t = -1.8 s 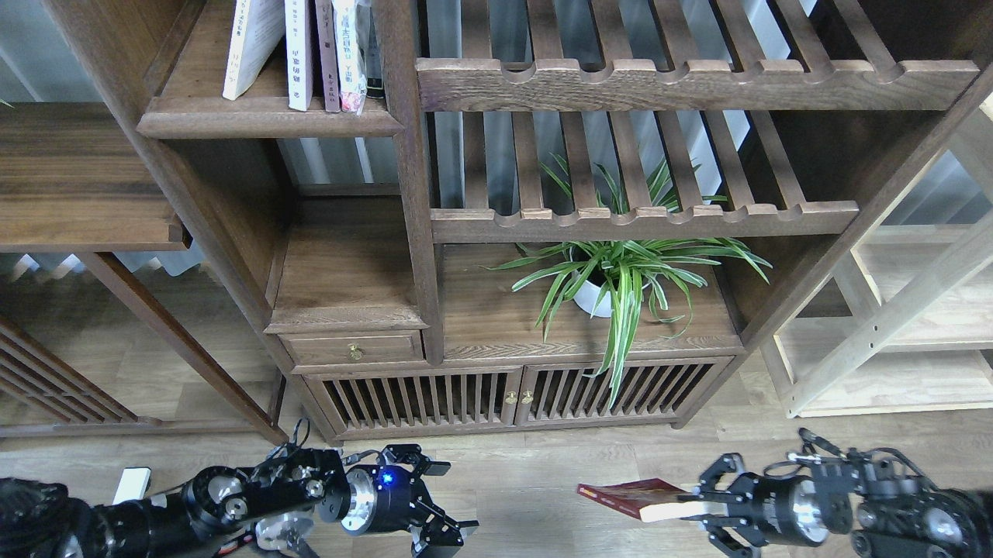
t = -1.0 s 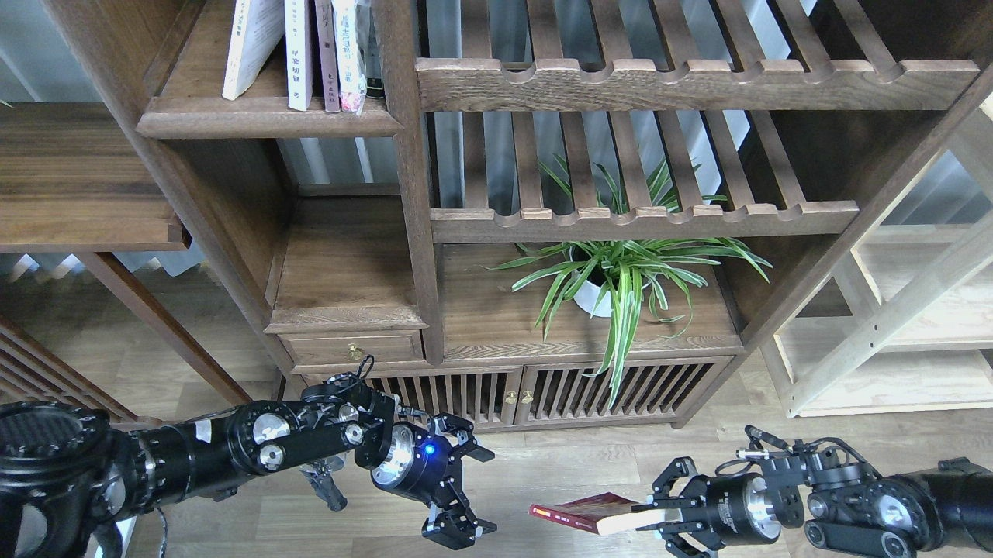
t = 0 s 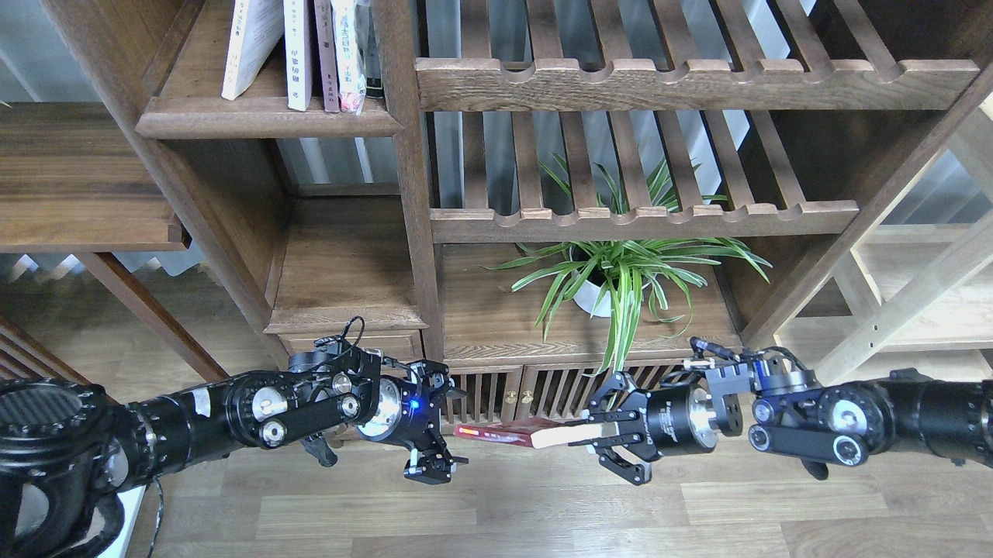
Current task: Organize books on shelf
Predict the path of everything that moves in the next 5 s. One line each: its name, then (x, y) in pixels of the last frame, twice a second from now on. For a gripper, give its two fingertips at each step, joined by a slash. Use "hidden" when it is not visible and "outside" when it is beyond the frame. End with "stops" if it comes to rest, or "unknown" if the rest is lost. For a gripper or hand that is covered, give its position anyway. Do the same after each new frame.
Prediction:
red book: (534, 432) (515, 416) (510, 407) (513, 401) (514, 395) (532, 394) (554, 372) (489, 296) (366, 194) (184, 77) (107, 38)
robot's left gripper: (481, 426)/(431, 435) (479, 411)/(431, 420) (496, 391)/(460, 401) (489, 390)/(489, 390) (487, 395)/(487, 395) (493, 396)/(493, 396) (537, 383)/(537, 383) (466, 313)/(466, 313) (363, 217)/(363, 217) (189, 89)/(189, 89) (95, 20)/(95, 20)
robot's right gripper: (572, 410)/(574, 410) (540, 382)/(542, 381) (530, 382)/(531, 382) (530, 381)/(532, 380) (527, 381)/(549, 379) (601, 372)/(639, 380) (766, 381)/(811, 398) (845, 411)/(900, 429) (860, 423)/(918, 440) (842, 413)/(899, 429) (842, 415)/(899, 430)

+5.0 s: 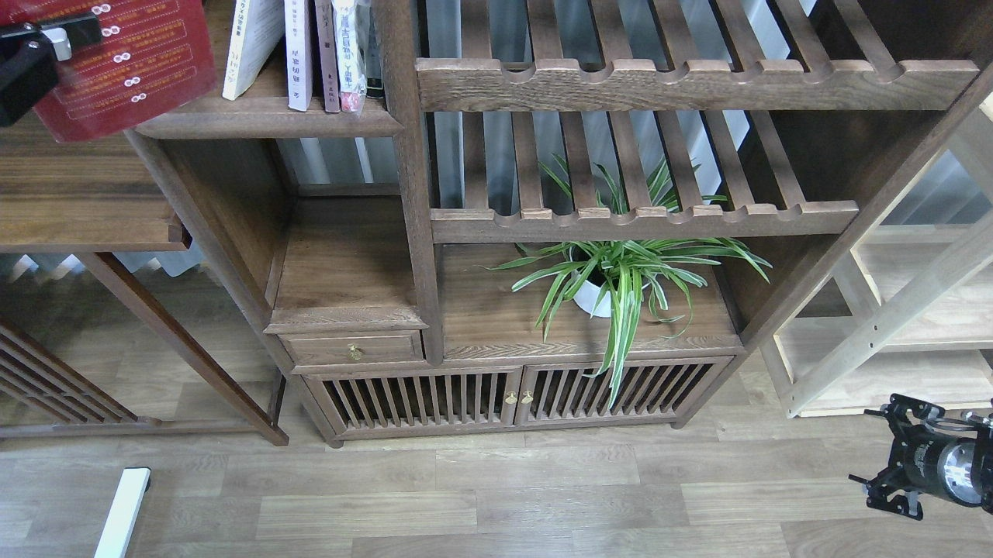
red book: (105, 37) (81, 28) (65, 17) (121, 13) (176, 9) (188, 12) (195, 15) (202, 19) (203, 26) (202, 30) (204, 34)
robot's left gripper: (94, 19)/(94, 19) (61, 4)/(61, 4) outside outside outside outside outside outside outside outside/(186, 18) outside/(194, 31)
robot's right gripper: (842, 415)/(899, 430) (847, 426)/(904, 441) (857, 426)/(916, 441) (858, 426)/(917, 441) (873, 429)/(933, 445) (876, 433)/(936, 449) (876, 435)/(937, 451) stops

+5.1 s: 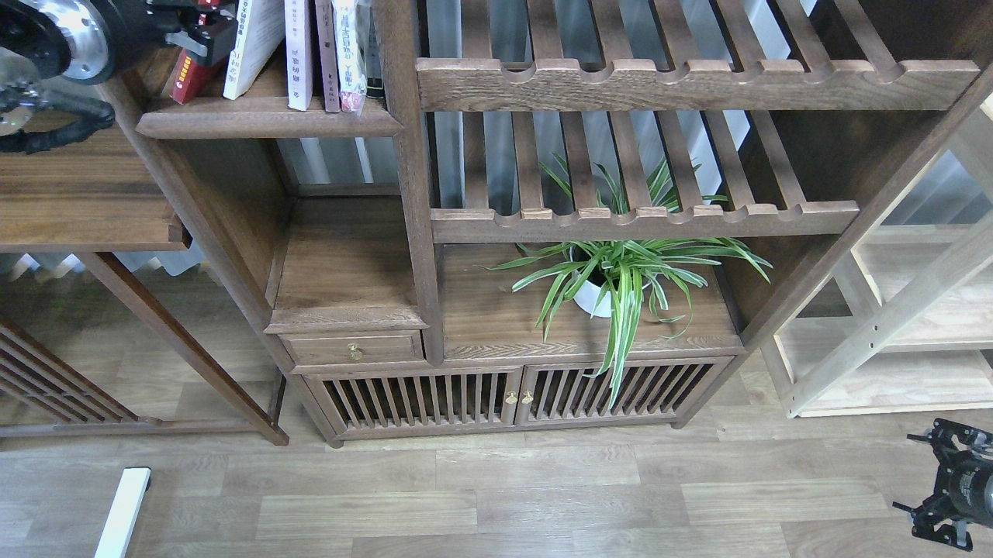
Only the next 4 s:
robot's left gripper: outside/(191, 33) outside/(168, 50) (170, 35)/(149, 105) (158, 175)/(132, 240) (192, 369)/(164, 433) (244, 536)/outside outside outside outside
robot's right gripper: (883, 440)/(944, 456) (885, 445)/(947, 462) (888, 451)/(951, 468) (893, 458)/(956, 475) (900, 468)/(965, 486) (901, 502)/(967, 521) (866, 531)/outside (818, 540)/outside (788, 542)/outside

